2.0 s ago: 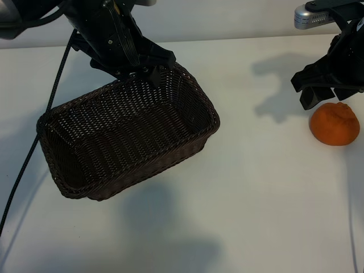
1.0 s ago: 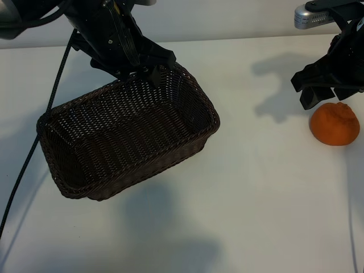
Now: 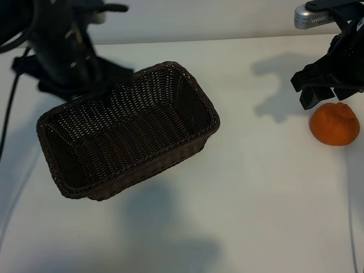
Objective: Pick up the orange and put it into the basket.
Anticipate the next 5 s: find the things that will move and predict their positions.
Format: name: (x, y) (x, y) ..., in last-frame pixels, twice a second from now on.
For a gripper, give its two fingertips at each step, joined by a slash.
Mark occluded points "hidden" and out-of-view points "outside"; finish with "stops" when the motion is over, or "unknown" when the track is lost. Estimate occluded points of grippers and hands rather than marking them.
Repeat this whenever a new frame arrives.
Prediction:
dark brown wicker basket: (129, 131) (129, 131) (129, 131) (129, 131) (130, 130) (136, 128) (142, 127) (143, 125) (147, 118) (152, 97) (164, 81)
robot's left gripper: (78, 96)/(110, 99) (28, 135)/(62, 131) (25, 151)/(56, 140) (47, 160)/(75, 149) (61, 169)/(87, 160) (65, 167)/(87, 160) (73, 162)/(85, 159) (74, 153)/(83, 150) (77, 143)/(84, 140) (83, 131)/(90, 128) (89, 89)/(96, 87)

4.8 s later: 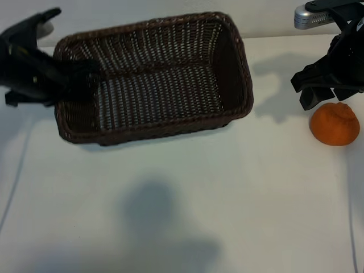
dark brown wicker basket: (154, 79) (175, 84) (197, 89) (197, 100) (197, 102) stops
robot's left gripper: (83, 101)/(89, 98) (111, 86)/(118, 85) (134, 95)/(140, 94) (136, 105)/(142, 104) (135, 107)/(143, 105) (122, 107)/(147, 103) (94, 78)/(122, 77) (40, 62)/(69, 61) outside outside outside

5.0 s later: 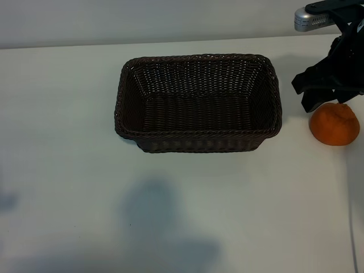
orange: (334, 124) (334, 124) (334, 124) (334, 124) (334, 124) (334, 124) (334, 124) (334, 124) (334, 124) (335, 124) (349, 86)
robot's right gripper: (309, 106)/(337, 99) (307, 104)/(335, 96) (307, 103)/(335, 95) (305, 98)/(333, 90) (306, 99)/(334, 92) (305, 97)/(333, 90) (315, 85)/(344, 78) (343, 89)/outside (328, 110)/(355, 109) (335, 121)/(340, 121) (353, 80)/(358, 80)

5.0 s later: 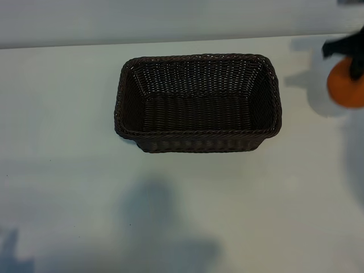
orange: (350, 82) (345, 58) (257, 89) (244, 97) (231, 104) (221, 110) stops
robot's right gripper: (356, 73)/(361, 73) (352, 46)/(357, 46) (257, 77)/(261, 76) (222, 87)/(225, 86) (216, 96)/(229, 91) (206, 52)/(235, 43) (334, 6)/(363, 4) outside outside outside outside

